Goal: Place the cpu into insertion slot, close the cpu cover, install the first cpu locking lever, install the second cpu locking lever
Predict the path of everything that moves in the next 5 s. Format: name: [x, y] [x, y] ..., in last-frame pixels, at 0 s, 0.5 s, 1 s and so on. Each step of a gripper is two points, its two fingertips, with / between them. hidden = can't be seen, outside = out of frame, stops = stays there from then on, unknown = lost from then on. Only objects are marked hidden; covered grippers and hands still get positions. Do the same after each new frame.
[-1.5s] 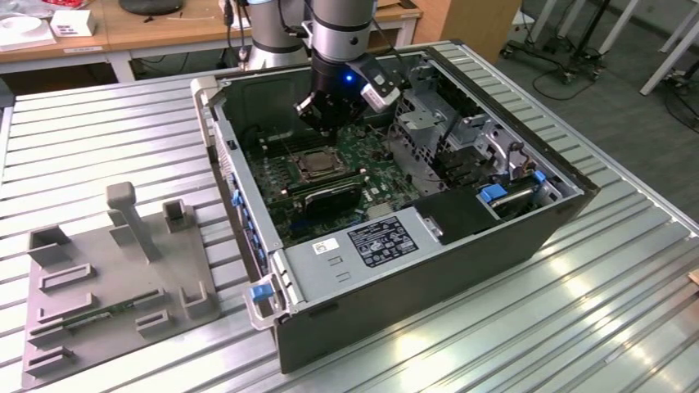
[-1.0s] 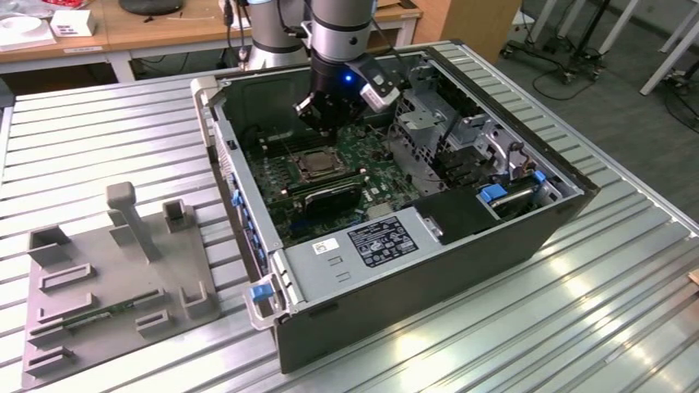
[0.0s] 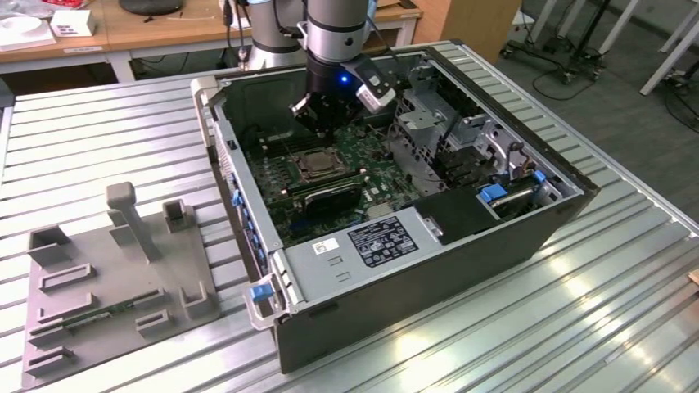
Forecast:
gripper: [327, 146]/[327, 146] [327, 146]/[327, 146] [325, 147]/[325, 147] [323, 147]/[323, 147] [323, 147]/[323, 147] [323, 147]/[322, 148] [321, 148]/[321, 149] [318, 150]/[317, 150] [314, 154]/[314, 154] stops

